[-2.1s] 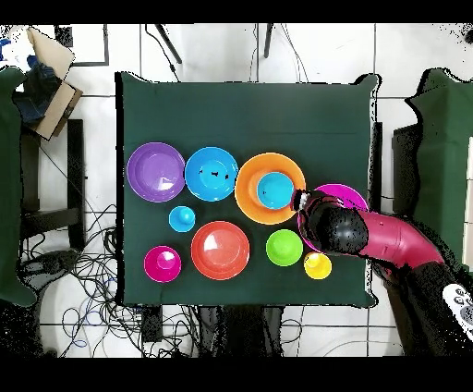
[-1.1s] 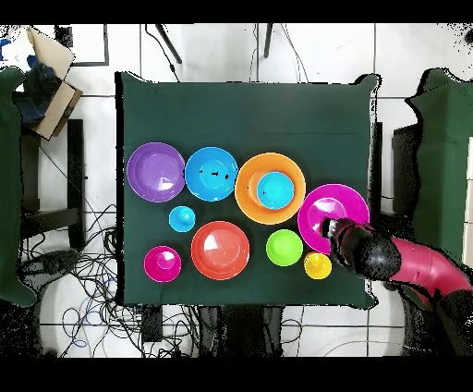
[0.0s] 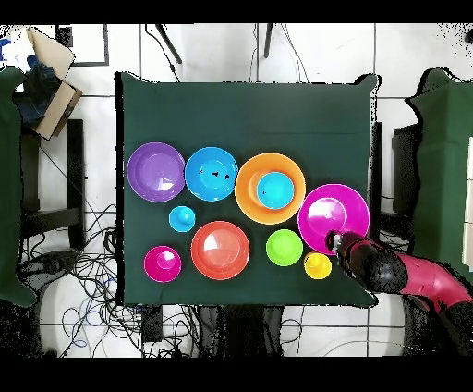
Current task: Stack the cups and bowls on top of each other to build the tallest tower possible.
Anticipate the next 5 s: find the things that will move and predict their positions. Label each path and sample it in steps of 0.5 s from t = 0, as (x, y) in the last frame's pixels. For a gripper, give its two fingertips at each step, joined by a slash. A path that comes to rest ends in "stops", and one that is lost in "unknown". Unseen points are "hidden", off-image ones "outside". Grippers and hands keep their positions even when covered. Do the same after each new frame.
gripper: (334, 230)/(334, 230) (344, 227)/(344, 227) (352, 229)/(352, 229) (355, 231)/(355, 231) (354, 227)/(354, 227) (355, 224)/(355, 224) (361, 225)/(361, 225) (366, 227)/(366, 227) (367, 227)/(367, 227) (377, 232)/(377, 232) (373, 234)/(388, 232)

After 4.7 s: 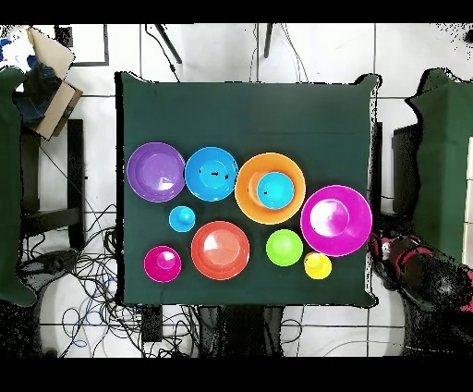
large magenta bowl: (336, 220) (336, 220) (336, 220) (336, 220) (336, 220) (336, 220) (335, 220) (336, 221) (358, 238) (370, 254) (359, 247)
small yellow cup: (318, 266) (318, 266) (318, 266) (318, 266) (318, 266) (318, 266) (318, 266) (318, 266) (319, 294) (324, 299) (318, 292)
gripper: (376, 233)/(384, 232) (371, 233)/(386, 232) (366, 231)/(380, 230) (357, 228)/(370, 227) (350, 226)/(363, 225) (351, 224)/(355, 223) (353, 221)/(354, 221) (360, 224)/(360, 224) (388, 236)/(388, 236) (404, 241)/(404, 241) (399, 234)/(399, 234)

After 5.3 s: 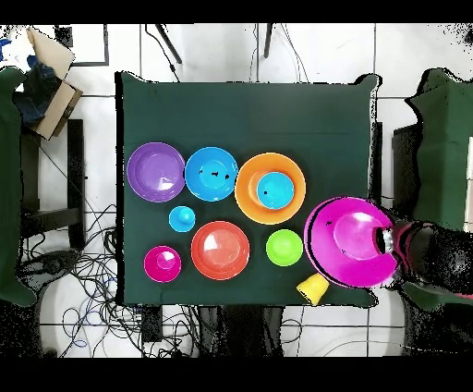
large magenta bowl: (353, 242) (329, 220) (312, 216) (299, 210) (292, 212) (287, 205) (281, 193) stops
small yellow cup: (313, 288) (308, 283) (306, 280) stops
gripper: (387, 226)/(387, 226) (366, 212)/(366, 212) (345, 204)/(345, 204) (332, 198)/(332, 198) (324, 199)/(324, 199) (318, 202)/(318, 202) (308, 204)/(323, 202) (308, 205)/(324, 202) (309, 205)/(324, 202) (305, 200)/(320, 198) (306, 207)/(321, 205)

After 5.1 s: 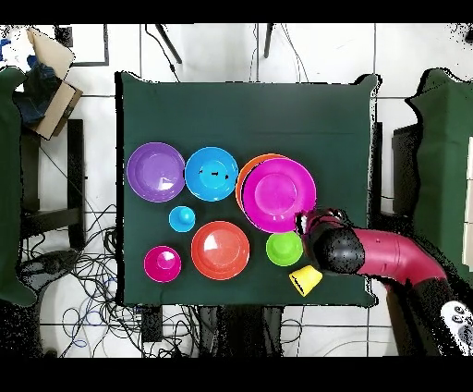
gripper: (305, 211)/(320, 209) (309, 225)/(324, 223) (301, 223)/(317, 221) (255, 226)/(271, 224) (236, 234)/(251, 234) (247, 227)/(262, 228) (255, 227)/(269, 228) (260, 223)/(275, 224) (252, 225)/(267, 226) (232, 234)/(247, 234) (225, 238)/(239, 239)

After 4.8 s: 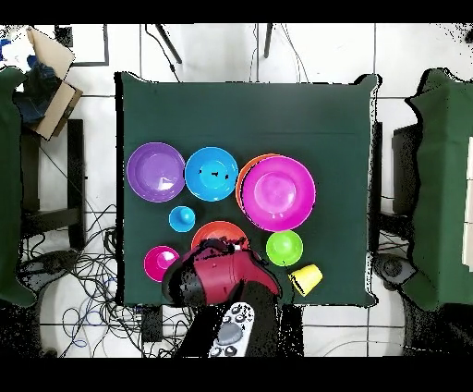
gripper: (227, 237)/(242, 238) (223, 241)/(237, 241) (228, 234)/(243, 236) (244, 230)/(259, 234) (235, 234)/(250, 237) (216, 235)/(231, 237) (209, 232)/(223, 235) (207, 233)/(222, 237) (188, 236)/(202, 239) (182, 239)/(196, 242) (187, 237)/(200, 241)

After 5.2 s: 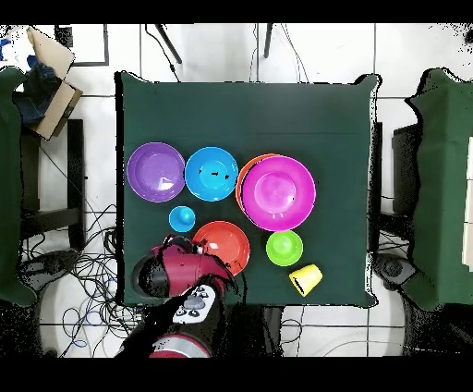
coral red bowl: (220, 250) (221, 250) (224, 251) (234, 248) (245, 242) (245, 243) (243, 248) (251, 254) (275, 250) (304, 235) (313, 218)
lime green cup: (285, 248) (285, 248) (285, 248) (287, 248) (293, 249) (295, 249) (295, 249) (295, 249) (295, 249) hidden hidden
gripper: (190, 234)/(203, 238) (199, 229)/(211, 233) (204, 227)/(216, 232) (215, 226)/(216, 226) (222, 226)/(222, 226) (223, 226)/(223, 226) (218, 239)/(218, 239) (228, 243)/(228, 243) (257, 235)/(257, 235) (286, 226)/(286, 226) (292, 189)/(292, 189)

